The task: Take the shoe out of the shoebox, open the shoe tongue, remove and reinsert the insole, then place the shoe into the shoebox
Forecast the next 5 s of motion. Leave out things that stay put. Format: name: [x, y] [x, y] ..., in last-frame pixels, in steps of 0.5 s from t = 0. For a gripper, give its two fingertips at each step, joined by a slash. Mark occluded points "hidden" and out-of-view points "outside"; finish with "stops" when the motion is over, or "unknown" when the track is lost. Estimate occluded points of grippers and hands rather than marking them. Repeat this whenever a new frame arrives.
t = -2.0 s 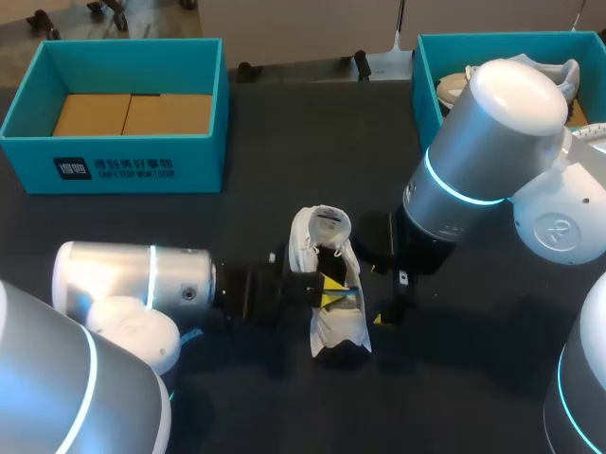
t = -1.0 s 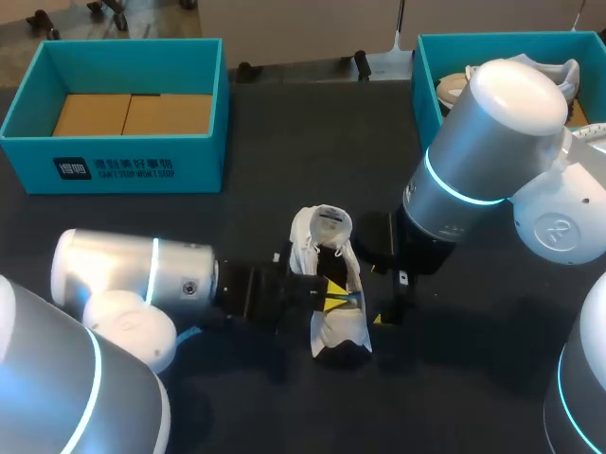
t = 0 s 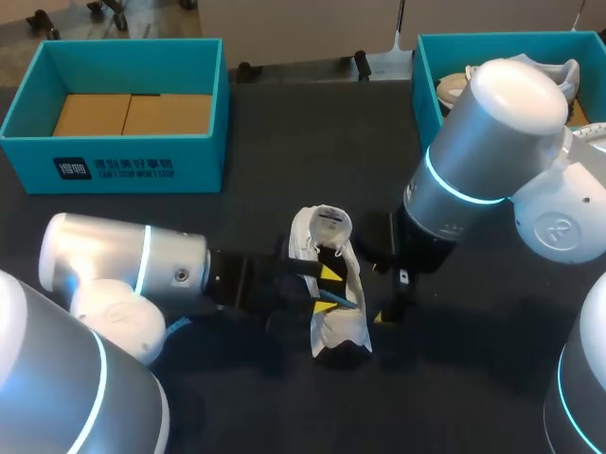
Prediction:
robot's left gripper: [339, 281]/[335, 302] [327, 277]/[321, 294] [306, 252]/[297, 268] [295, 223]/[282, 235] [284, 214]/[280, 216] [294, 208]/[293, 208] [314, 213]/[313, 213] [330, 234]/[329, 234] [330, 251]/[329, 251] [336, 252]/[335, 251] [330, 268]/[330, 268]
robot's right gripper: [381, 322]/[379, 275] [424, 295]/[421, 251] [471, 286]/[464, 242] [476, 289]/[469, 243] [508, 281]/[503, 237] [511, 283]/[506, 239] [511, 283]/[506, 239] [511, 283]/[506, 239] [511, 283]/[506, 239] [516, 282]/[512, 238] [548, 283]/[546, 239]

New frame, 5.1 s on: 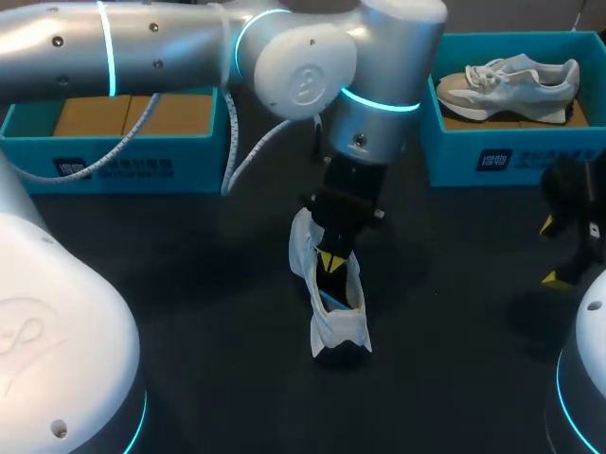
robot's left gripper: [330, 268]/[330, 268] [320, 276]/[319, 276] [313, 288]/[313, 288] [319, 302]/[318, 302] [321, 298]/[320, 298] [318, 298]/[317, 298] [326, 299]/[325, 299] [326, 296]/[325, 296] [310, 299]/[309, 299] [322, 301]/[321, 301] [328, 301]/[327, 301]

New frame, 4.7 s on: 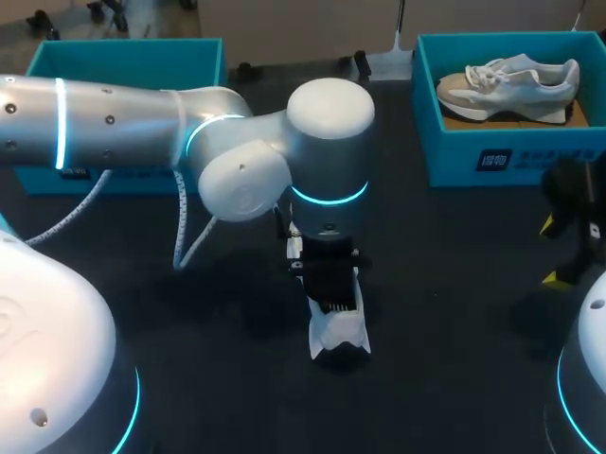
robot's left gripper: [324, 301]/[323, 301] [331, 302]/[331, 302] [346, 327]/[345, 327] [340, 312]/[339, 312] [344, 295]/[344, 295] [338, 289]/[335, 289] [347, 283]/[309, 288] [354, 276]/[304, 283] [350, 257]/[299, 264] [342, 227]/[292, 236] [328, 191]/[287, 199]

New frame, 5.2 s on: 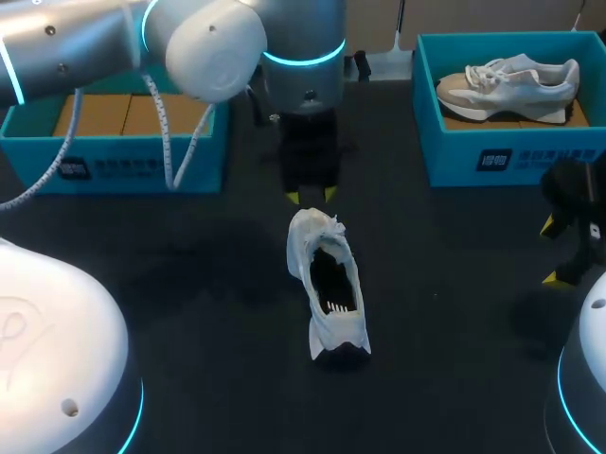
robot's left gripper: [323, 196]/[297, 200] [325, 231]/[318, 232] [337, 250]/[325, 251] [338, 272]/[325, 273] [337, 252]/[317, 255] [334, 246]/[279, 255] [338, 255]/[282, 264] [345, 259]/[298, 278] [346, 281]/[312, 317] [348, 291]/[332, 335] [344, 291]/[343, 344]

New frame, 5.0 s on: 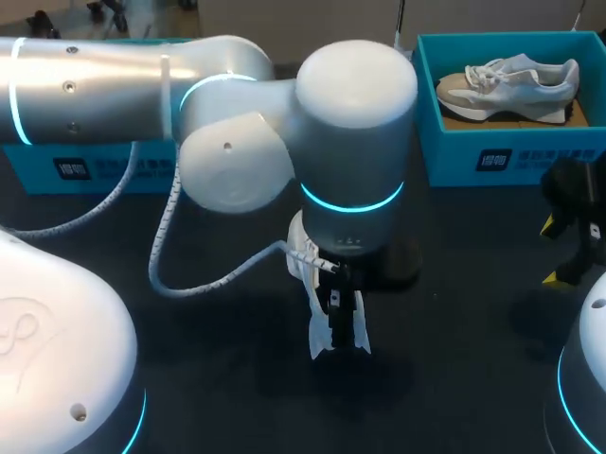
white sneaker with black logo: [328, 286] [328, 286] [328, 286] [329, 285] [332, 277] [331, 257] [317, 222] [310, 172] [297, 124] [276, 92] [205, 46]
robot's left gripper: [344, 291]/[343, 344] [340, 298]/[346, 346] [344, 316]/[353, 361] [346, 333]/[353, 358] [344, 342]/[346, 350] [344, 328]/[346, 336] [326, 298]/[328, 306] [310, 234]/[311, 240] [287, 160]/[288, 165] [280, 154]/[280, 159] [190, 71]/[190, 75]

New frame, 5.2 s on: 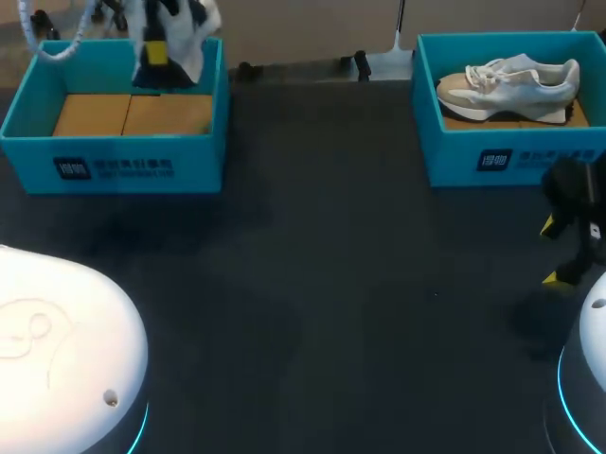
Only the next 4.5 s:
white sneaker with black logo: [171, 29] [114, 21] [96, 16] [78, 12] [67, 9] [82, 12] [92, 16] [88, 18] [87, 29] [95, 59]
robot's left gripper: [163, 61]/[163, 64] [102, 51]/[101, 55] [69, 37]/[68, 41] [63, 36]/[63, 40] [42, 32]/[40, 36] [35, 34]/[29, 37] [23, 37]/[15, 39] [19, 34]/[11, 37] [11, 41]/[2, 42] [20, 66]/[11, 66]

